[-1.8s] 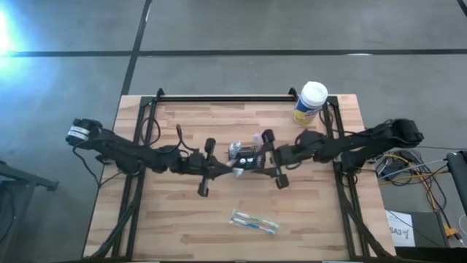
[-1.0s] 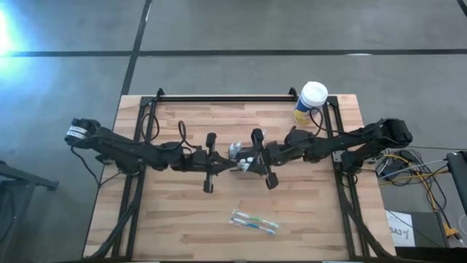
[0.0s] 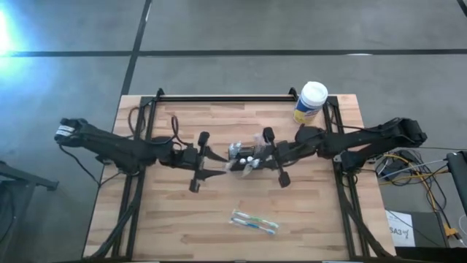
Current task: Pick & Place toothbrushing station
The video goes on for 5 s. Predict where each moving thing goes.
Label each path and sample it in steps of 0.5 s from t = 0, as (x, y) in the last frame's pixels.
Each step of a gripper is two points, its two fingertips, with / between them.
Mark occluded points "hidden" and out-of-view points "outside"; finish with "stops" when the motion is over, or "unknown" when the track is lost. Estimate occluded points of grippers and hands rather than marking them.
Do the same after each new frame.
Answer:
pale wrapped toothbrush: (250, 167) (255, 161) (260, 156) (261, 152) (261, 148) stops
robot's left gripper: (228, 160)/(226, 170) (198, 156)/(196, 163) (184, 157)/(184, 158) (184, 158)/(184, 159) (185, 159)/(185, 159) (186, 159)/(185, 160) (186, 159)/(186, 160) (187, 160)/(187, 161) (190, 164)/(189, 165) (197, 177)/(197, 177) (218, 190)/(218, 190)
robot's right gripper: (250, 164)/(250, 164) (262, 155)/(262, 155) (262, 149)/(262, 149) (264, 145)/(264, 144) (262, 145)/(262, 145) (253, 149)/(253, 149) (254, 150)/(255, 150) (255, 156)/(256, 154) (261, 153)/(262, 146) (278, 178)/(278, 177) (296, 176)/(296, 176)

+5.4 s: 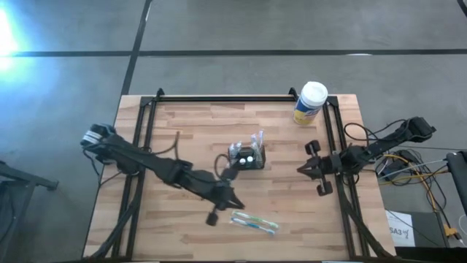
green wrapped toothbrush: (256, 219) (256, 219) (256, 219) (256, 218) (256, 217) (259, 211) (235, 196) (196, 169) (187, 163) (203, 166) (223, 170)
robot's left gripper: (244, 206)/(243, 208) (264, 217)/(263, 222) (263, 218)/(262, 223) (257, 216)/(256, 221) (254, 213)/(253, 217) (260, 213)/(260, 213) (234, 194)/(234, 194) (197, 167)/(197, 168) (187, 165)/(187, 165) (206, 170)/(206, 170) (230, 172)/(230, 173)
robot's right gripper: (298, 170)/(298, 170) (299, 172)/(298, 172) (299, 172)/(299, 172) (298, 173)/(298, 172) (298, 172)/(298, 172) (298, 172)/(298, 172) (298, 173)/(298, 173) (295, 172)/(295, 171) (284, 165)/(284, 164) (261, 173)/(261, 161) (242, 171)/(241, 156)

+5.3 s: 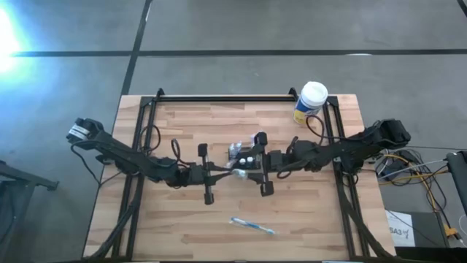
green wrapped toothbrush: (235, 172) (238, 169) (236, 170) (257, 168) (258, 163) (260, 158) (260, 155) (260, 155) stops
robot's left gripper: (234, 169)/(234, 170) (234, 166)/(234, 167) (234, 166)/(234, 168) (212, 160)/(213, 173) (185, 155)/(185, 156) (177, 151)/(177, 151) (179, 153)/(179, 153) (182, 156)/(182, 156) stops
robot's right gripper: (238, 172)/(237, 158) (237, 173)/(235, 164) (235, 169)/(235, 169) (256, 166)/(256, 166) (267, 158)/(267, 157) (259, 153)/(259, 153) (262, 149)/(262, 149) (262, 152)/(262, 152) (256, 154)/(256, 154) (258, 156)/(258, 155) (258, 157)/(259, 152)

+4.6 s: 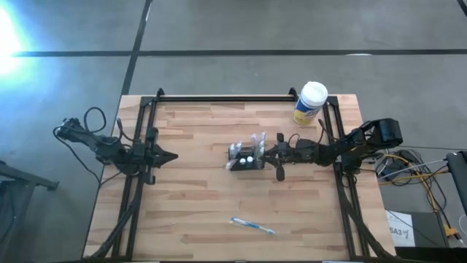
robot's left gripper: (182, 159)/(182, 159) (182, 159)/(182, 159) (182, 160)/(182, 160) (194, 166)/(194, 166) (208, 164)/(208, 164) (225, 162)/(225, 162) (227, 159)/(227, 159) (227, 158)/(227, 158) (227, 158)/(227, 159) (216, 162)/(217, 163) (192, 160)/(192, 160)
robot's right gripper: (259, 157)/(259, 155) (258, 157)/(259, 152) (264, 156)/(264, 149) (276, 158)/(276, 153) (277, 159)/(277, 159) (271, 160)/(271, 159) (266, 162)/(266, 162) (261, 164)/(261, 164) (262, 164)/(262, 164) (270, 170)/(270, 170) (291, 165)/(291, 165)

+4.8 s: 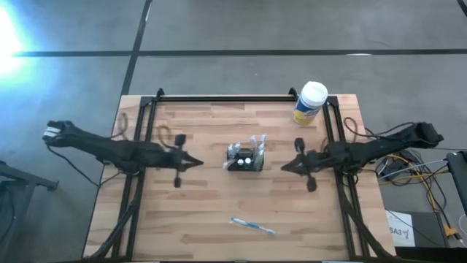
blue wrapped toothbrush: (252, 226) (252, 226) (252, 226) (252, 226) (252, 226) (252, 226) (252, 226) (252, 226) (253, 226) (251, 226) (236, 227)
robot's left gripper: (205, 163)/(205, 163) (184, 162)/(184, 162) (184, 164)/(184, 164) (197, 162)/(196, 166) (239, 191)/(236, 201) (256, 212)/(254, 222) (260, 222)/(259, 231) (256, 223)/(255, 232) (254, 223)/(253, 231) (258, 229)/(257, 230) (237, 224)/(237, 225)
robot's right gripper: (280, 169)/(280, 169) (299, 165)/(299, 165) (300, 163)/(300, 163) stops

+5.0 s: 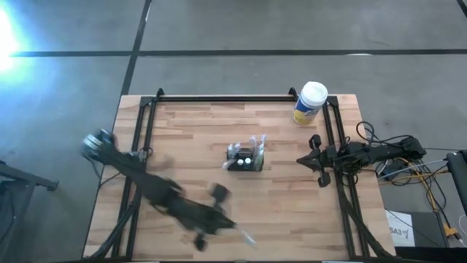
blue wrapped toothbrush: (236, 227) (184, 172) (178, 160) (174, 159) (209, 163) (232, 169) (247, 172) (249, 170) (250, 171) (251, 172) (245, 164)
robot's left gripper: (237, 224)/(237, 225) (189, 172)/(189, 173) (184, 162)/(184, 162) (184, 162)/(184, 163) (210, 160)/(210, 161) (236, 170)/(236, 171) (245, 167)/(245, 168) (247, 166)/(247, 167) (247, 166)/(247, 167) (239, 165)/(238, 174) (202, 165)/(202, 166)
robot's right gripper: (297, 161)/(297, 161) (297, 161)/(297, 161) (297, 161)/(297, 161) (299, 157)/(299, 157) (300, 150)/(299, 145) (274, 171)/(270, 156) (255, 174)/(251, 160) (246, 177)/(243, 164) (247, 172)/(247, 171) (251, 171)/(251, 171) (245, 161)/(245, 161)

